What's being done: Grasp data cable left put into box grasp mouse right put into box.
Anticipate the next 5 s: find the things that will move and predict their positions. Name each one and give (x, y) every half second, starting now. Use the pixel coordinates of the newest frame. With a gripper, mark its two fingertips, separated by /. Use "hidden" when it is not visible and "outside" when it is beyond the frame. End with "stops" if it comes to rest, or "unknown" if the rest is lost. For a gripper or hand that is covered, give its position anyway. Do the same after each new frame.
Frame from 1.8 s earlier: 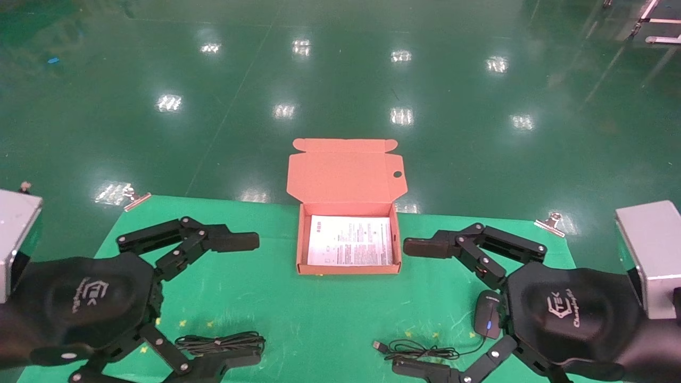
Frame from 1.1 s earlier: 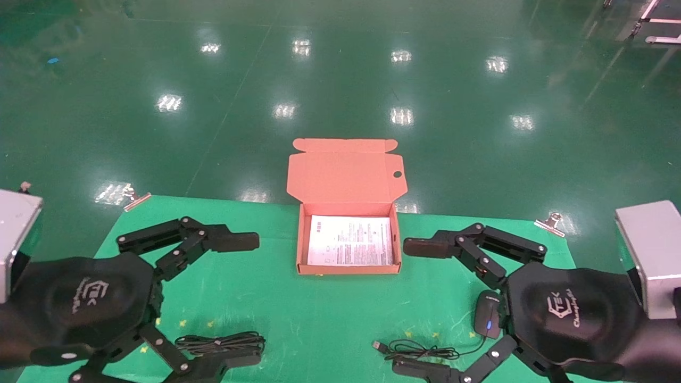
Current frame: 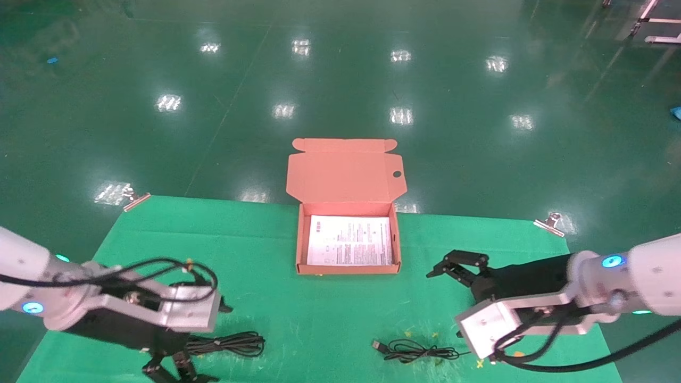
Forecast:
bundled black data cable: (220, 345) (220, 345) (220, 345) (220, 345) (220, 345) (220, 344) (222, 341) (221, 294) (243, 202) (245, 150) (227, 154)
black wired mouse: hidden (487, 315) (487, 315) (487, 315) (487, 315) (487, 315) (487, 315) (490, 294) (407, 184) (355, 150) (348, 170)
robot's left gripper: (217, 380)/(230, 324) (201, 378)/(213, 329) (208, 375)/(212, 330) (213, 372)/(211, 330) (213, 370)/(211, 330) (215, 365)/(213, 334) (216, 357)/(215, 344) (215, 315)/(215, 309) (234, 215)/(234, 210) (239, 159)/(238, 154) (227, 156)/(227, 151)
robot's right gripper: (458, 334)/(434, 288) (459, 341)/(437, 299) (459, 367)/(443, 322) (444, 373)/(433, 329) (439, 373)/(428, 330) (437, 369)/(428, 334) (432, 359)/(428, 343) (443, 296)/(443, 292) (417, 146)/(418, 142) (354, 89)/(355, 86) (334, 98)/(335, 94)

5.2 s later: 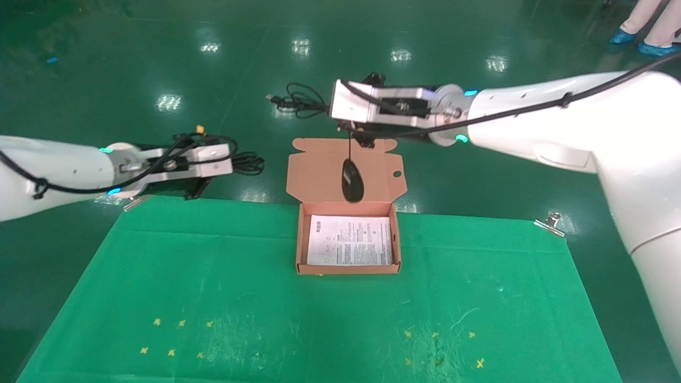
bundled black data cable: (218, 164) (183, 176) (184, 176) (193, 179) (251, 186) (298, 199) (315, 212) (332, 225) (340, 231) stops
black wired mouse: (352, 180) (330, 196) (320, 240) (329, 249) (333, 253) stops
robot's left gripper: (214, 168)/(213, 163) (176, 185)/(175, 180) (173, 187)/(173, 181) (173, 187)/(173, 182) (227, 195)/(226, 190) (313, 212)/(312, 208) (336, 225)/(336, 221) (335, 226)/(335, 219) (315, 174)/(312, 155) (301, 175)/(288, 141) (306, 208)/(286, 170)
robot's right gripper: (330, 111)/(331, 107) (317, 154)/(318, 151) (317, 185)/(318, 182) (339, 214)/(340, 211) (360, 207)/(362, 200) (441, 174)/(452, 148) (465, 184)/(481, 145) (464, 185)/(482, 145) (469, 156)/(488, 112) (453, 171)/(471, 126) (420, 215)/(439, 170)

